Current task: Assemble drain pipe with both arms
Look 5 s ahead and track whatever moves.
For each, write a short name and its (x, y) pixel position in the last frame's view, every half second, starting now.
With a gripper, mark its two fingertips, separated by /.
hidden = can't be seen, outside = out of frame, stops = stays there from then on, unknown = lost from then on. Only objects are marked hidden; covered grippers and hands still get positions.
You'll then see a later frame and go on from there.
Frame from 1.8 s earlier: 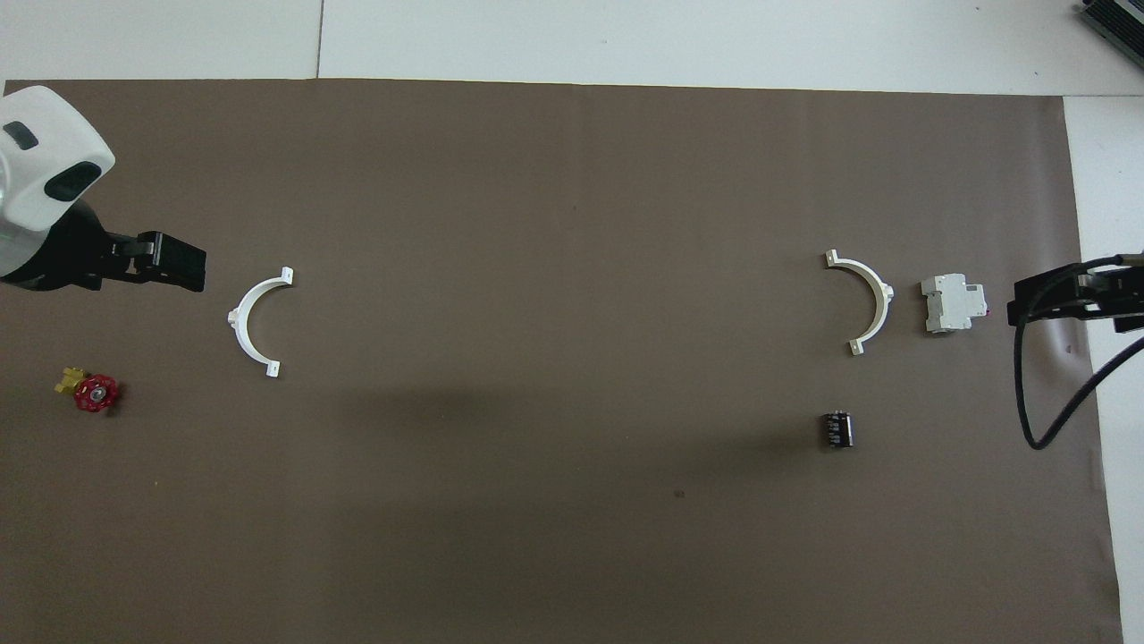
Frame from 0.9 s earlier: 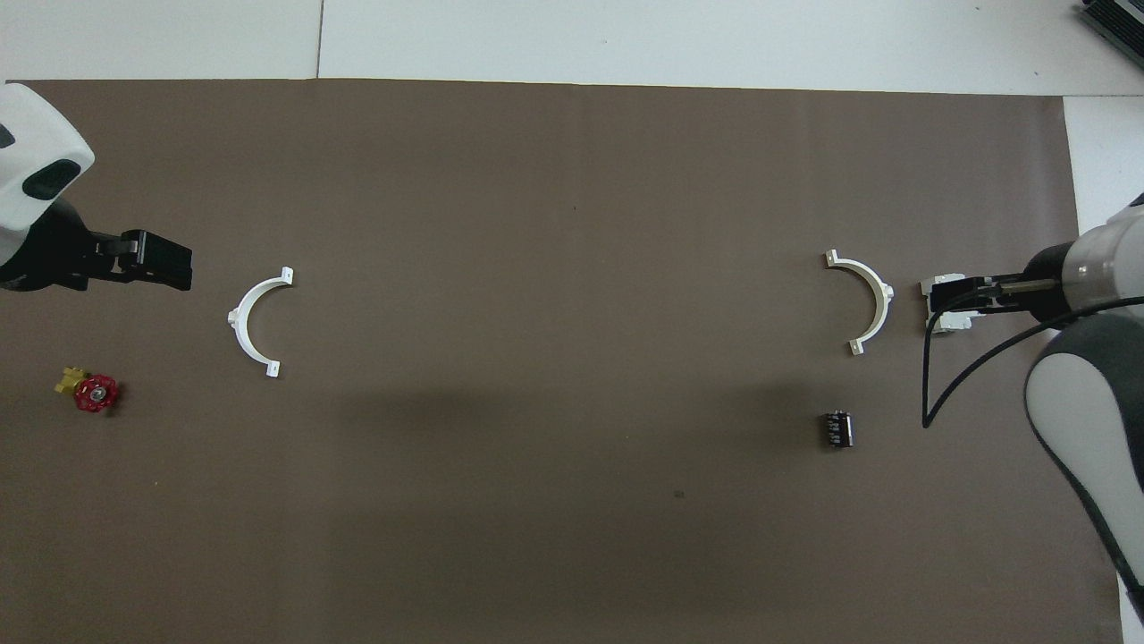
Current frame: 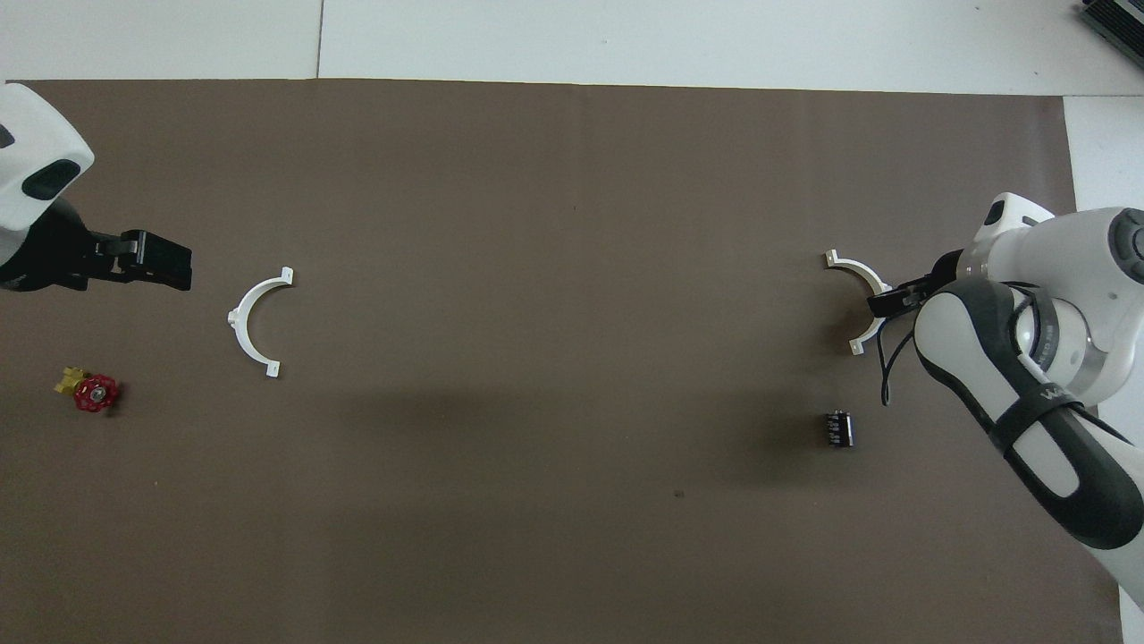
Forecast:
white half-ring pipe clamp: (862, 301) (862, 301) (847, 296) (826, 291) (708, 283) (610, 298) (562, 317) (553, 327) stops
robot's right gripper: (928, 281)/(874, 303) (907, 290)/(864, 308) (889, 294)/(877, 299) (854, 276)/(842, 280) (739, 281)/(725, 281) (627, 302)/(613, 301) (590, 319)/(577, 318) (582, 330)/(568, 329) (590, 332)/(562, 330) (696, 281)/(630, 269) (903, 262)/(828, 253)

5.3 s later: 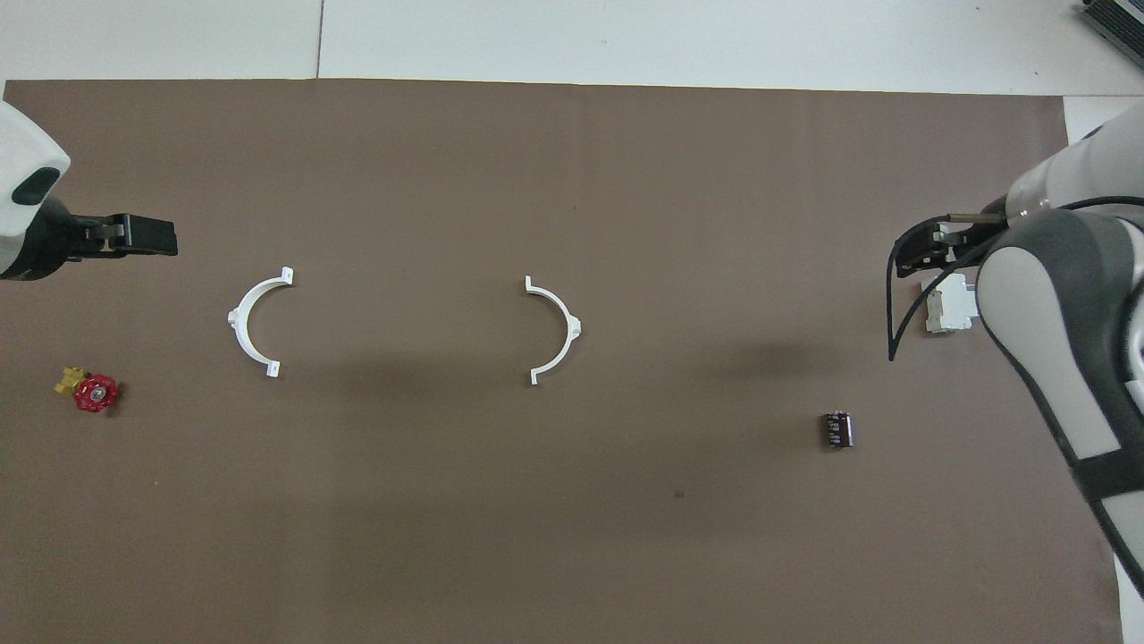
white half-ring pipe clamp: (259, 322) (259, 322) (259, 322) (259, 322) (259, 322) (261, 323) (280, 308) (379, 292) (460, 304) (477, 319) (494, 326)
robot's left gripper: (164, 241)/(73, 247) (200, 257)/(123, 266) (245, 316)/(179, 334) (267, 331)/(209, 362) (265, 329)/(208, 361) (264, 335)/(223, 358) (247, 333)/(243, 336) (363, 289)/(359, 292) (468, 332)/(465, 335) (471, 343)/(468, 346) (497, 353)/(494, 357)
robot's right gripper: (983, 274)/(904, 268) (1087, 307)/(996, 305) outside/(1069, 326) outside/(1053, 329) (1113, 324)/(1012, 324) stops

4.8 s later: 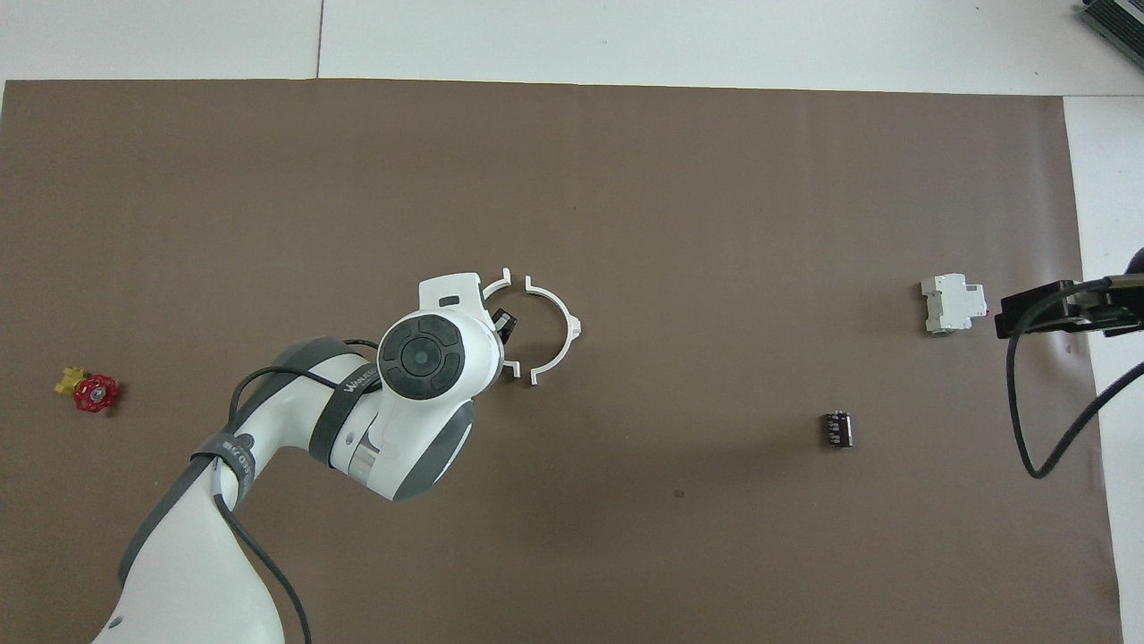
robot's left gripper: (490, 349)/(487, 353) (500, 355)/(497, 359) (504, 361)/(502, 364) (505, 362)/(503, 365) (511, 353)/(497, 374) (516, 327)/(483, 380) (429, 265)/(380, 321) (212, 234)/(133, 270) (68, 282)/outside (58, 295)/outside (137, 309)/(39, 315)

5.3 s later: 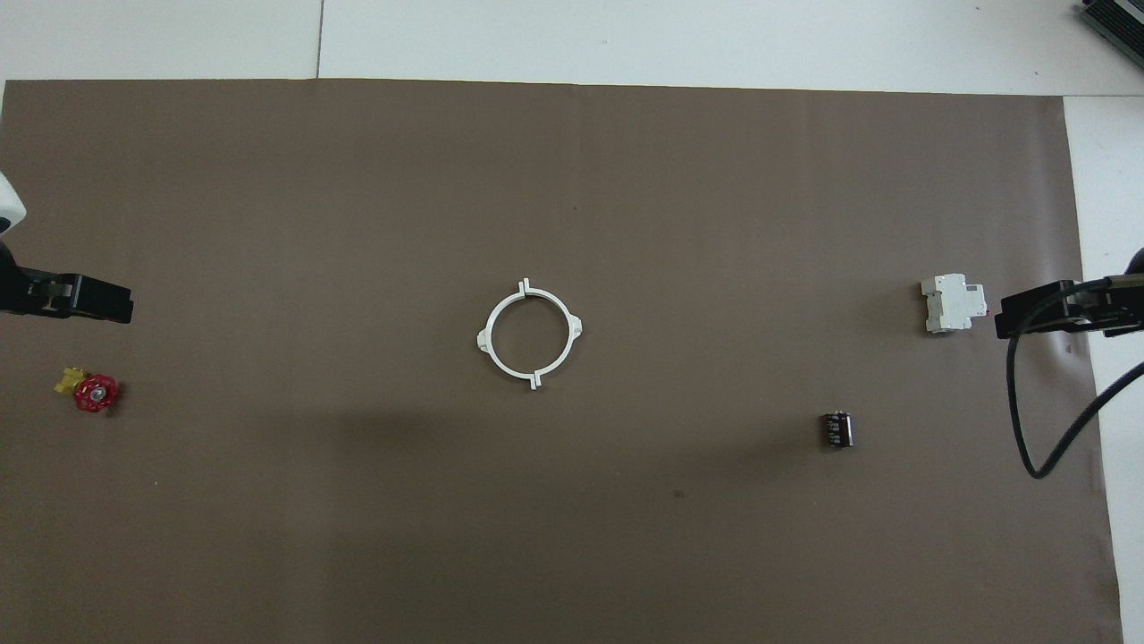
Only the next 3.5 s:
robot's left gripper: (117, 308)/(17, 301) (129, 303)/(29, 304) (139, 299)/(38, 300) (155, 284)/(56, 288) (154, 270)/(55, 274) (154, 267)/(55, 271) (145, 277)/(43, 282) (145, 278)/(43, 282)

